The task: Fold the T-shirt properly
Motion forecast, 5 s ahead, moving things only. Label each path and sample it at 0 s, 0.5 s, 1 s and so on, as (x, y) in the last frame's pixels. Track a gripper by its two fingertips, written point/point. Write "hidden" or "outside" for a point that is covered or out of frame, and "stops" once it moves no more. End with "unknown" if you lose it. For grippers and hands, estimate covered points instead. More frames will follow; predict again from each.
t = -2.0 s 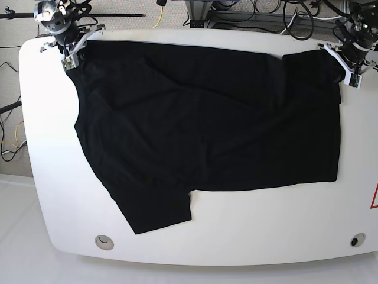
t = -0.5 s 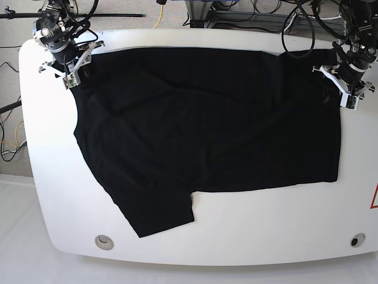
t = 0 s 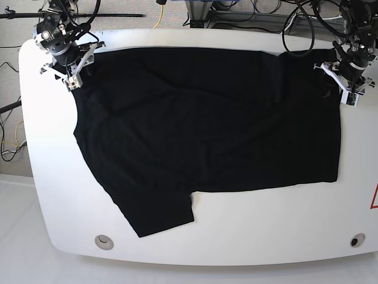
robot's left gripper: (339, 104)/(326, 100) (326, 111)/(325, 110) (334, 113)/(323, 109) (334, 113)/(324, 110) (331, 116)/(329, 116) (337, 126)/(324, 121) (335, 123)/(323, 119) (332, 125)/(328, 124) (336, 136)/(322, 132) (334, 131)/(320, 127) (334, 132)/(320, 128)
robot's right gripper: (91, 75)/(78, 80) (90, 90)/(77, 95) (90, 93)/(77, 98) (94, 81)/(81, 86) (92, 95)/(78, 100) (92, 93)/(78, 98) (95, 91)/(81, 96) (99, 92)/(86, 96) (100, 88)/(88, 94) (100, 93)/(87, 98) (102, 97)/(88, 102)

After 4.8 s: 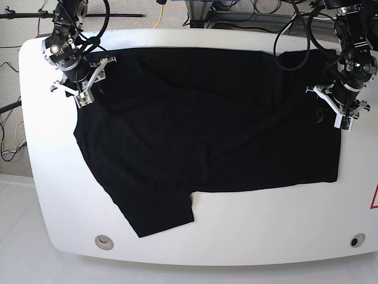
robot's left gripper: (333, 129)/(319, 125) (335, 136)/(321, 133) (335, 136)/(321, 133) (334, 136)/(320, 132) (334, 133)/(320, 130) (334, 131)/(320, 128) (333, 132)/(319, 129) (334, 134)/(320, 131) (338, 132)/(324, 128) (337, 133)/(323, 129) (325, 122)/(311, 118)
robot's right gripper: (103, 93)/(89, 98) (106, 99)/(92, 105) (101, 97)/(88, 102) (104, 95)/(91, 100) (105, 91)/(92, 96) (105, 90)/(93, 95) (107, 92)/(94, 97) (109, 92)/(96, 98) (110, 87)/(97, 93) stops

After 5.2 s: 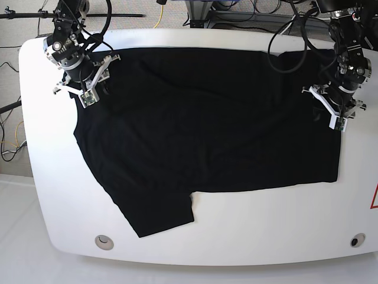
robot's left gripper: (330, 127)/(316, 123) (350, 141)/(336, 139) (354, 140)/(340, 138) (361, 134)/(347, 132) (369, 119)/(355, 119) (376, 117)/(363, 117) outside/(366, 133) outside/(370, 145) (371, 158)/(355, 159) (361, 171)/(339, 172) (353, 172)/(333, 175)
robot's right gripper: (108, 95)/(95, 101) (92, 135)/(78, 139) (97, 157)/(70, 166) (106, 167)/(81, 172) (109, 169)/(86, 173) (114, 172)/(92, 174) (110, 169)/(109, 169) stops

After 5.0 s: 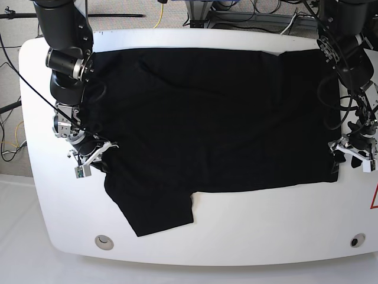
black T-shirt: (200, 126) (200, 126) (200, 126) (200, 126) (200, 126) (200, 126) (199, 126) (200, 124) (200, 129) (199, 135) (203, 129)
robot's left gripper: (353, 172)/(333, 175) (358, 170)/(338, 176) (356, 168)/(335, 175) (346, 166)/(324, 172) (339, 168)/(318, 175) (328, 173)/(305, 177) (318, 173)/(317, 173) (325, 177)/(324, 177) (327, 191)/(326, 191) (324, 197)/(324, 197) (332, 189)/(331, 189)
robot's right gripper: (111, 167)/(110, 167) (111, 166)/(110, 167) (111, 167)/(110, 167) (110, 164)/(110, 164) (110, 164)/(110, 164) (110, 164)/(110, 164) (110, 164)/(110, 165) (108, 168)/(107, 168) (107, 172)/(106, 172) (102, 183)/(101, 183) (89, 178)/(88, 178)

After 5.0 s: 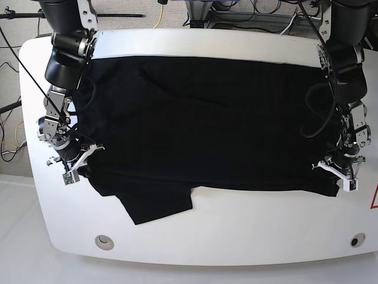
black T-shirt: (203, 129) (205, 124) (206, 122) (205, 116) (203, 109) (201, 102) (199, 95) (198, 91) (197, 93) (196, 96) (195, 97)
robot's left gripper: (332, 189)/(331, 189) (345, 181)/(345, 182) (344, 183)/(344, 183) (344, 176)/(343, 176) (344, 167)/(343, 167) (354, 152)/(353, 152) (349, 131)/(348, 131) (338, 110)/(337, 110) (335, 109)/(334, 109) (337, 113)/(334, 113) (351, 117)/(327, 115)
robot's right gripper: (89, 178)/(88, 178) (88, 164)/(88, 164) (78, 160)/(77, 160) (83, 151)/(82, 152) (84, 141)/(83, 141) (77, 124)/(76, 124) (80, 104)/(79, 105) (86, 90)/(85, 90) (87, 90)/(87, 91) (84, 93)/(83, 93) (88, 92)/(67, 95)

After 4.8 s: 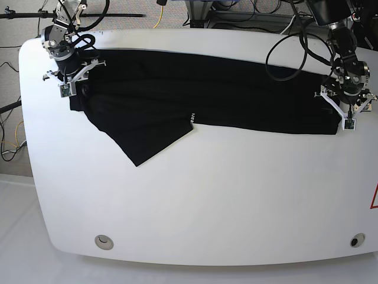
black T-shirt: (196, 96) (195, 97) (197, 100) (195, 104) (190, 106) (186, 107) stops
robot's left gripper: (351, 117)/(329, 115) (352, 120)/(328, 118) (362, 138)/(338, 135) (365, 156)/(340, 151) (363, 156)/(338, 150) (361, 150)/(336, 144) stops
robot's right gripper: (85, 93)/(78, 94) (90, 94)/(62, 97) (87, 103)/(58, 108) (77, 125)/(47, 130) (72, 122)/(42, 129) (79, 100)/(51, 106) (76, 105)/(47, 111) (67, 131)/(37, 138) (81, 161)/(52, 164) (101, 171)/(74, 173) (121, 164)/(95, 171)

